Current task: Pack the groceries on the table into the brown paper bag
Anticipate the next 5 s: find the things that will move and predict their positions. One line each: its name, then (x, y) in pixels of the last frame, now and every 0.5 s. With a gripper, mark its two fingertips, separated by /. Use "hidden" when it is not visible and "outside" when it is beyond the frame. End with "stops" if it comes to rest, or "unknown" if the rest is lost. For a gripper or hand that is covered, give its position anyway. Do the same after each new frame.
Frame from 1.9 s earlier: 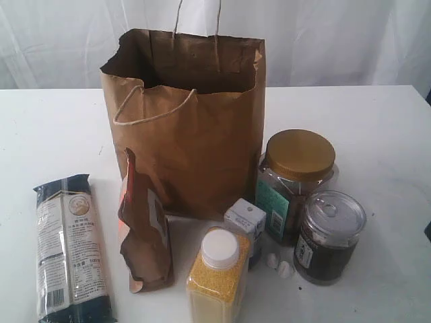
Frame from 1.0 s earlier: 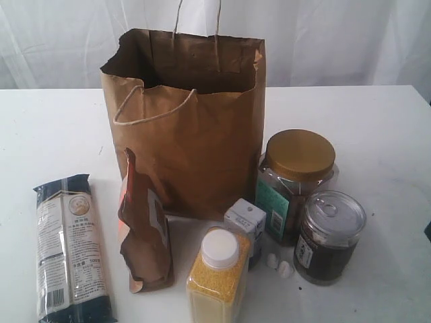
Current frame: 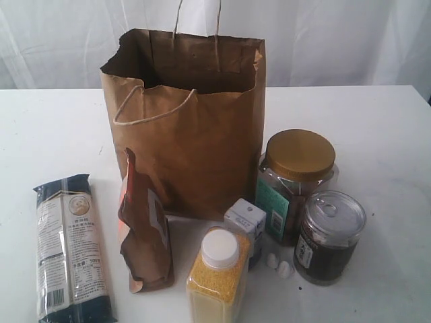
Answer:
clear jar with gold lid: (297, 187) (297, 187) (297, 187) (297, 187) (297, 187) (297, 187) (298, 188) (299, 192) (301, 198) (303, 204) (303, 204)
dark can with pull-tab lid: (329, 238) (329, 238) (329, 238) (329, 238) (329, 238) (329, 238) (329, 238) (332, 240) (337, 246) (343, 252) (343, 252)
brown paper bag: (186, 124) (186, 124) (186, 124) (186, 124) (186, 124) (186, 124) (187, 124) (188, 124) (192, 123) stops
robot's right gripper: outside (404, 157)/outside (296, 123)/(353, 103) (279, 165)/(325, 132) (284, 178)/(327, 142) (280, 168)/(319, 129) (273, 167)/(310, 131) (277, 176)/(313, 139) (280, 184)/(317, 148) (284, 186)/(322, 149) (274, 167)/(317, 134)

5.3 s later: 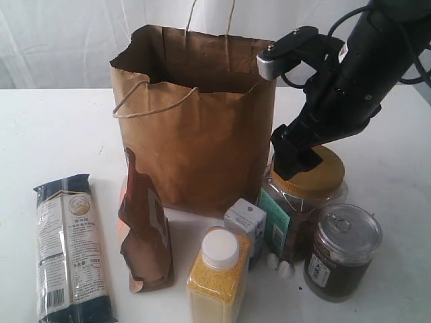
clear jar with gold lid: (303, 204) (303, 203) (304, 201) (303, 202) (303, 202) (304, 196) (321, 161) (355, 102) (353, 22) (298, 16) (243, 9)
robot's right gripper: (281, 172)/(326, 137) (283, 181)/(327, 145) (283, 183)/(325, 147) (284, 188)/(323, 151) (281, 193)/(320, 157) (280, 194)/(319, 159) (301, 157)/(347, 116) (337, 78)/(402, 33) outside outside outside

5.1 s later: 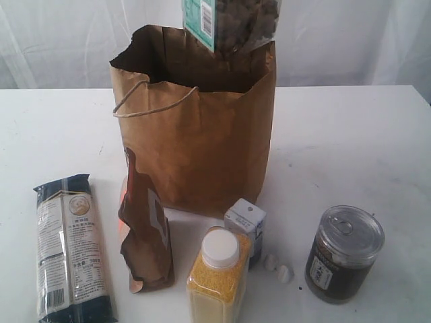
clear jar with gold lid: (232, 8) (221, 37) (210, 65) (208, 81) (208, 94) (209, 108) (208, 114) (208, 121) (201, 118) (197, 113) (195, 113)
robot's right gripper: outside (182, 16)/outside (175, 70)/(211, 23) (171, 67)/(214, 32) (176, 64)/(223, 43) (178, 94)/(220, 70) (178, 104)/(218, 79) (172, 94)/(214, 67) (178, 114)/(218, 86) (166, 102)/(208, 73) (170, 103)/(213, 74)

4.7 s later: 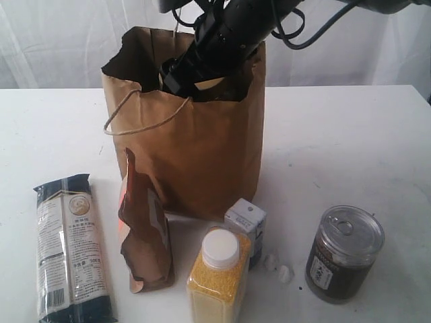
clear jar with gold lid: (195, 112) (195, 113) (194, 114) (195, 116) (196, 119) (197, 121) (197, 121) (197, 121) hidden hidden hidden
brown paper bag: (187, 122) (187, 122) (187, 122) (187, 123) (188, 123) (189, 124) (190, 124) (190, 125) (191, 125) (194, 126) (196, 126)
robot's left gripper: outside outside outside outside outside outside (148, 20)/(150, 21) (156, 36)/(158, 37) (169, 29)/(171, 30) (173, 36)/(175, 37) (184, 6)/(186, 8)
robot's right gripper: (170, 101)/(212, 72) (170, 103)/(213, 75) (167, 103)/(211, 76) (168, 105)/(211, 77) (170, 110)/(211, 80) (173, 115)/(212, 83) (168, 111)/(207, 79) (162, 110)/(200, 78) (164, 112)/(201, 79) (164, 110)/(202, 77) (162, 96)/(201, 62)

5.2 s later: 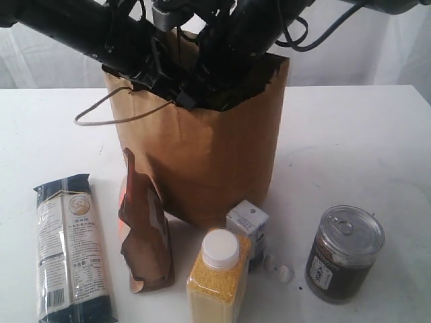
robot's left gripper: (185, 53)/(187, 54) (170, 21)/(172, 23) outside outside outside outside outside outside outside stops
robot's right gripper: (174, 118)/(209, 83) (164, 47)/(215, 9) outside outside outside outside outside (288, 35)/outside (351, 110)/(392, 66) (366, 227)/(409, 184) (359, 251)/(427, 207)

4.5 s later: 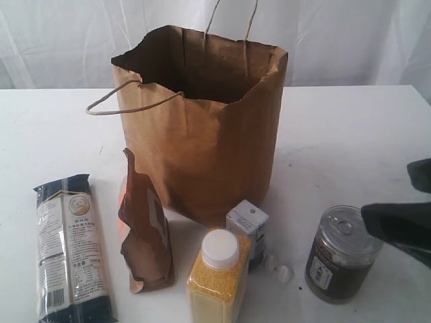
dark can with pull-tab lid: (345, 254) (345, 254) (345, 254) (345, 254) (345, 254) (345, 254) (343, 255) (342, 226) (345, 156) (343, 15) (283, 39)
robot's right gripper: (366, 221)/(408, 179) (362, 248)/(430, 204) (332, 233)/(394, 188) (330, 238)/(388, 203) (321, 249)/(374, 214) (316, 263)/(367, 229) (321, 262)/(361, 235) (322, 257)/(362, 231) (334, 158)/(382, 130) outside outside

